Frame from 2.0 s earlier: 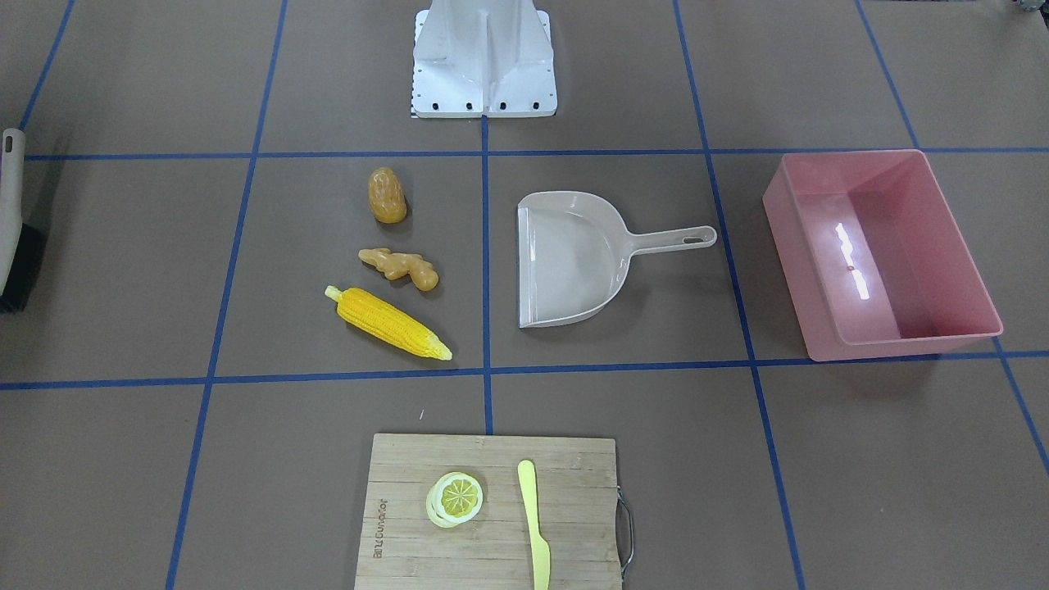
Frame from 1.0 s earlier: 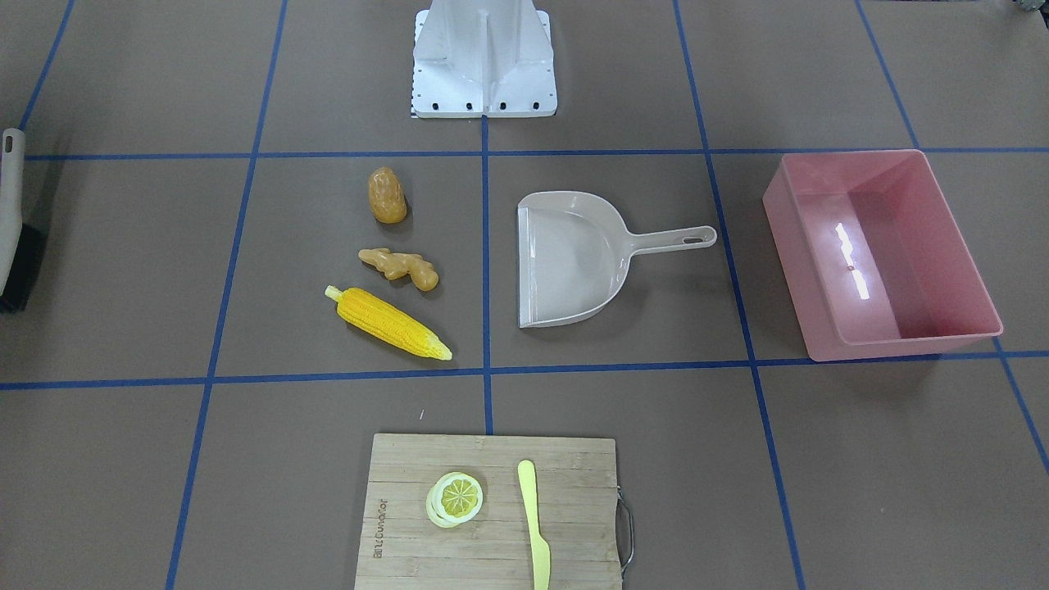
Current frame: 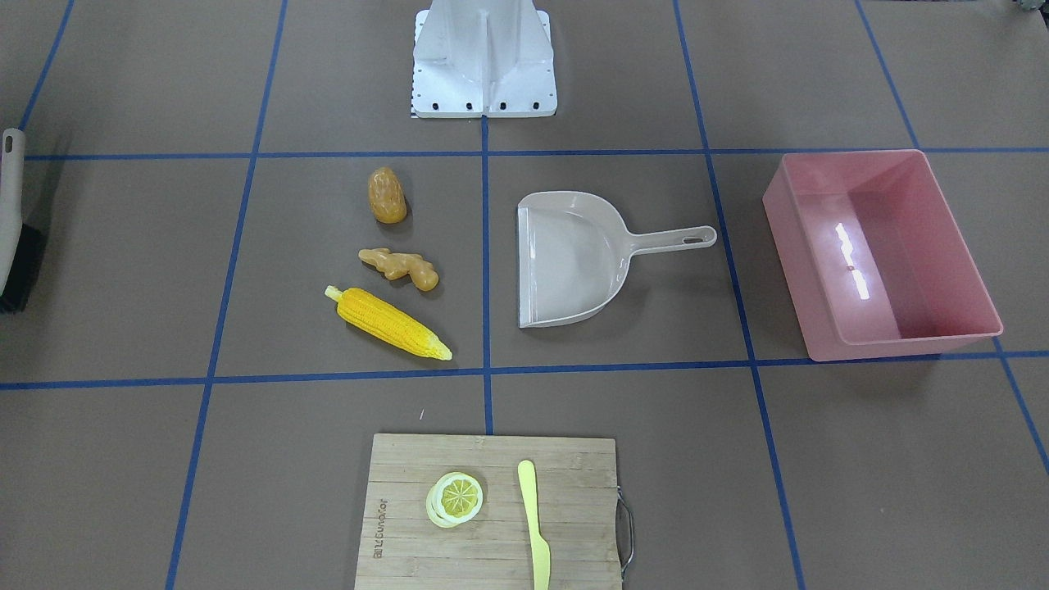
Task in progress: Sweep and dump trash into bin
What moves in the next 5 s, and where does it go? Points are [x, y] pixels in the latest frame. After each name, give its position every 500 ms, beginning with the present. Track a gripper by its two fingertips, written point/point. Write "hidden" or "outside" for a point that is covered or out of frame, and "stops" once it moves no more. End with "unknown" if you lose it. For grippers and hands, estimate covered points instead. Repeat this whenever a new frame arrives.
robot's left gripper: outside outside [980, 282]/[900, 246] [858, 265]/[787, 217] [798, 256]/[737, 202] [744, 253]/[697, 195] [660, 259]/[636, 202] [656, 260]/[643, 209] [664, 264]/[653, 216] [663, 272]/[650, 223] [648, 276]/[638, 227]
robot's right gripper: outside outside outside outside outside outside outside outside [30, 162]/outside [55, 161]/outside [51, 154]/outside

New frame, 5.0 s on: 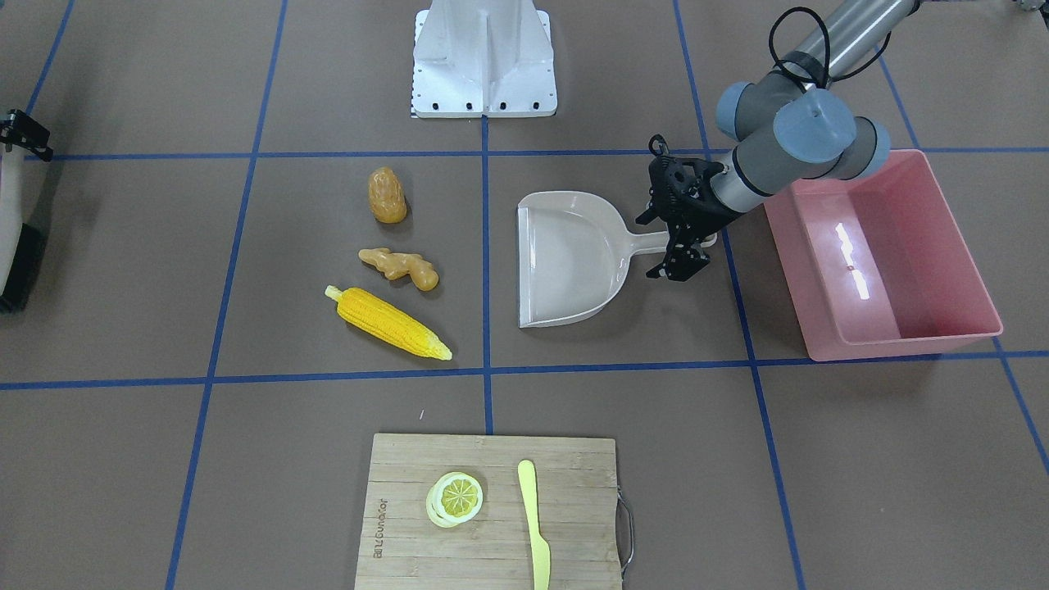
white brush with black bristles: [11, 233] [23, 230] [34, 227] [108, 216] [190, 203] [244, 184] [297, 164] [341, 160] [371, 172] [390, 190] [409, 207]
brown potato: [387, 195] [387, 195] [387, 195] [387, 195] [387, 195] [387, 195] [387, 195] [392, 197] [402, 200] [410, 203] [418, 206]
ginger root: [400, 267] [400, 267] [400, 267] [400, 267] [400, 267] [400, 267] [400, 267] [400, 267] [401, 268] [408, 280] [415, 292]
robot's left gripper: [648, 276]/[638, 227] [645, 273]/[635, 224] [644, 272]/[635, 223] [643, 275]/[633, 226] [640, 275]/[630, 226] [628, 271]/[619, 222] stops
robot's right gripper: [50, 153]/outside [37, 153]/[18, 152] [58, 143]/[42, 143] [138, 125]/[122, 126] [218, 122]/[203, 122] [283, 110]/[267, 110] [317, 72]/[302, 72] [362, 71]/[346, 71] [386, 88]/[370, 87] [410, 110]/[394, 108] [428, 122]/[412, 119]

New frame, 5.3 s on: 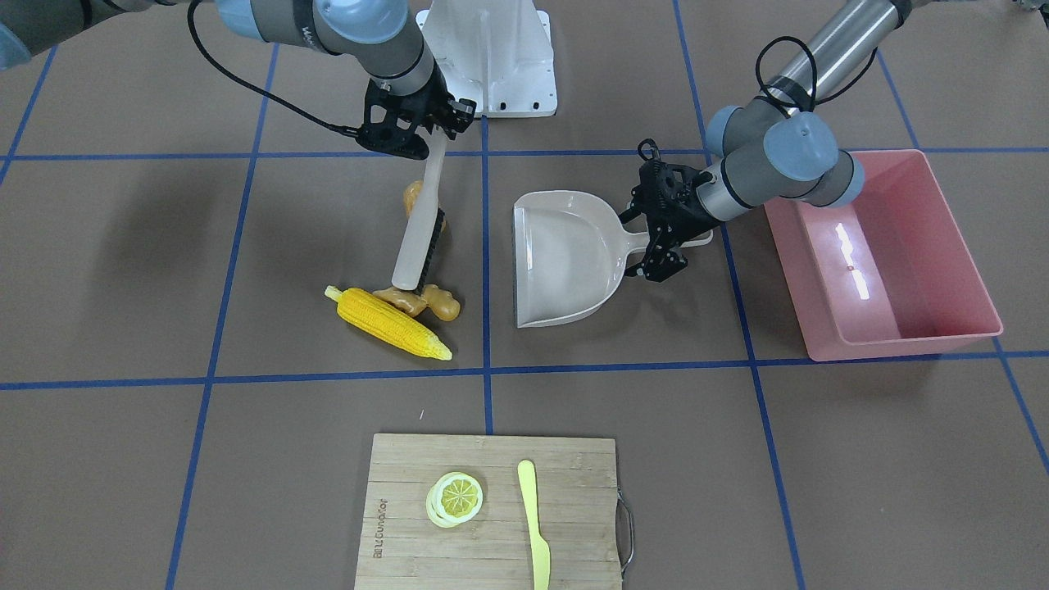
white brush with black bristles: [421, 218] [412, 199] [402, 179] [406, 175] [444, 210] [428, 208] [406, 203] [382, 206] [350, 249] [317, 291] [320, 312]
brown potato: [423, 208] [423, 208] [424, 208] [436, 213] [475, 233] [507, 251] [537, 269] [563, 284] stops
robot's right gripper: [449, 132]/[433, 129] [408, 103]/[392, 99] [407, 71]/[392, 67] [443, 99]/[428, 95] [476, 128]/[461, 123] [520, 147]/[504, 142] [473, 117]/[457, 112] [399, 108]/[382, 104] [317, 125]/[298, 124] [286, 190]/[267, 193] [297, 231]/[279, 236]

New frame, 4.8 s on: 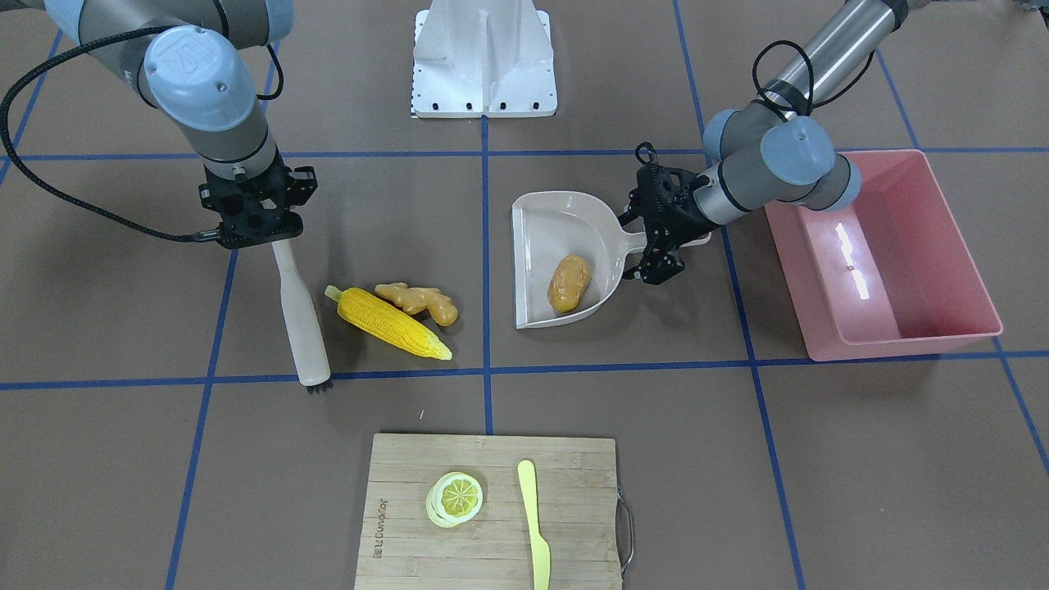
white brush with black bristles: [300, 313] [342, 312] [377, 288] [412, 259] [439, 241] [458, 229] [472, 220] [480, 216] [478, 214] [391, 229] [304, 243]
ginger root: [418, 302] [421, 300] [447, 289] [482, 277] [503, 271] [523, 264] [540, 257] stops
yellow corn cob: [388, 323] [393, 321] [419, 310] [453, 298] [474, 292] [493, 288] [504, 285] [495, 284] [478, 284] [387, 292] [297, 300]
robot's right gripper: [286, 221]/[268, 225] [312, 223]/[295, 228] [349, 196]/[333, 202] [389, 171]/[373, 176] [417, 153]/[401, 157] [442, 140]/[426, 144] [461, 133]/[445, 138] [482, 125]/[466, 129] [447, 125]/[430, 129] [365, 154]/[348, 155] [307, 144]/[289, 143]

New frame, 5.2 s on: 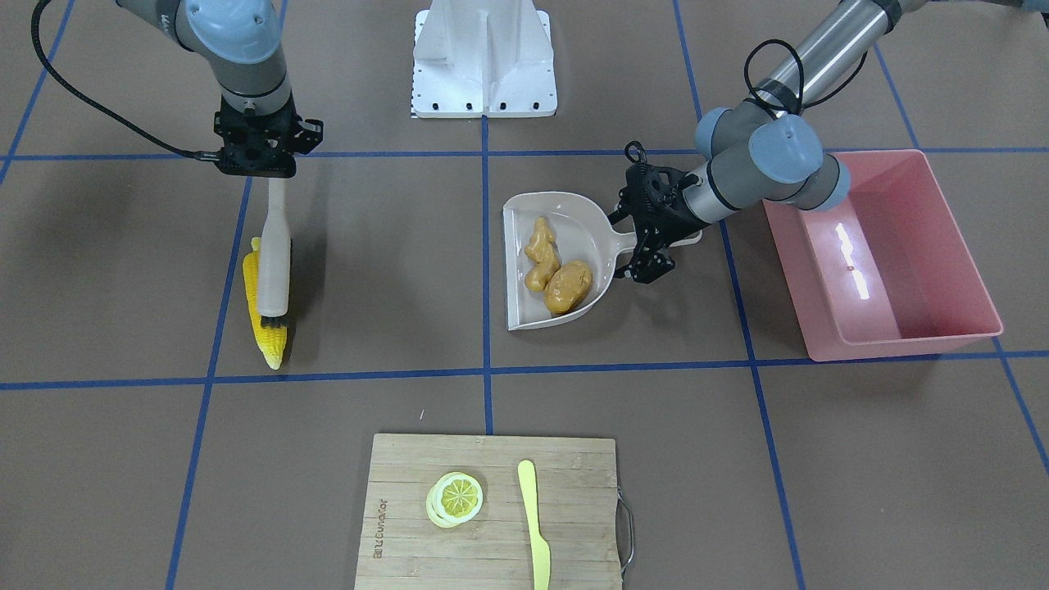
white brush with black bristles: [274, 247] [214, 247] [176, 257] [173, 275] [213, 293] [214, 281] [216, 269] [233, 265] [270, 270] [312, 260] [358, 238]
yellow corn cob: [266, 303] [234, 312] [222, 314] [227, 312] [245, 308] [255, 305] [265, 303] [282, 298] [306, 289] [350, 283] [411, 280]
robot's right gripper: [290, 155]/[272, 154] [231, 154]/[211, 150] [182, 157]/[160, 154] [181, 200]/[161, 199] [235, 193]/[216, 192] [272, 145]/[252, 143] [228, 128]/[207, 126] [229, 186]/[210, 186] [268, 188]/[250, 188] [339, 152]/[321, 152] [388, 114]/[371, 114]

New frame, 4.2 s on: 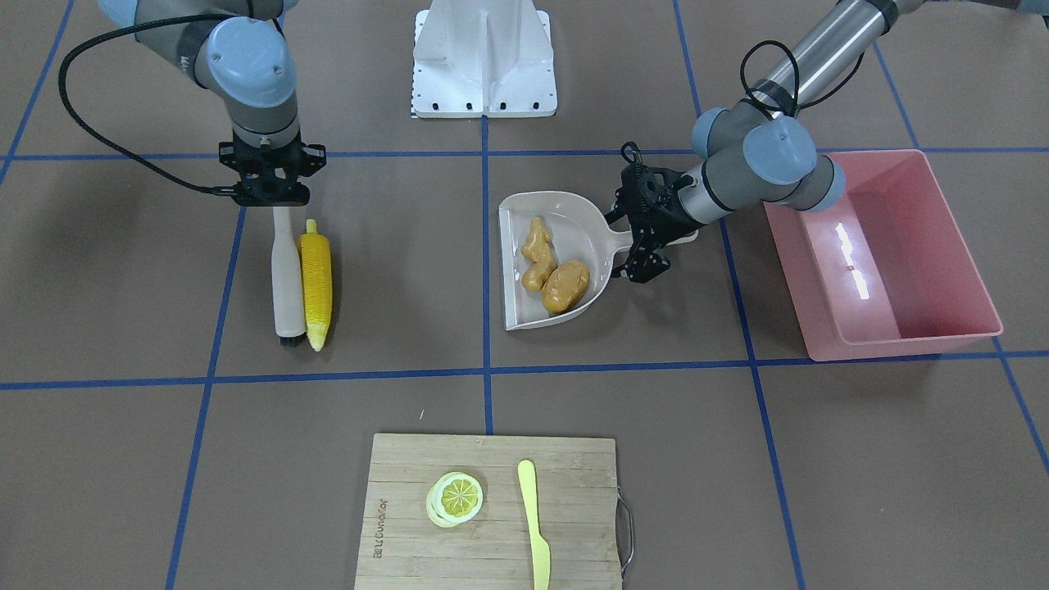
white brush with black bristles: [287, 272] [333, 250] [378, 229] [418, 215] [441, 224] [475, 225] [510, 226] [507, 224] [491, 226] [449, 226] [411, 226]
ginger root: [538, 254] [538, 254] [538, 254] [538, 254] [538, 254] [550, 251] [564, 247] stops
yellow corn cob: [316, 285] [377, 282] [438, 278] [481, 275] [477, 275] [504, 271] [534, 267] [532, 264] [524, 260] stops
robot's right gripper: [295, 175]/[276, 175] [361, 133]/[344, 133] [400, 114]/[383, 113] [423, 138]/[407, 138] [453, 149]/[437, 149] [485, 159]/[470, 160] [510, 146]/[493, 146] [509, 140]/[493, 141] [492, 144]/[477, 144] [478, 137]/[462, 137] [394, 138]/[376, 138]

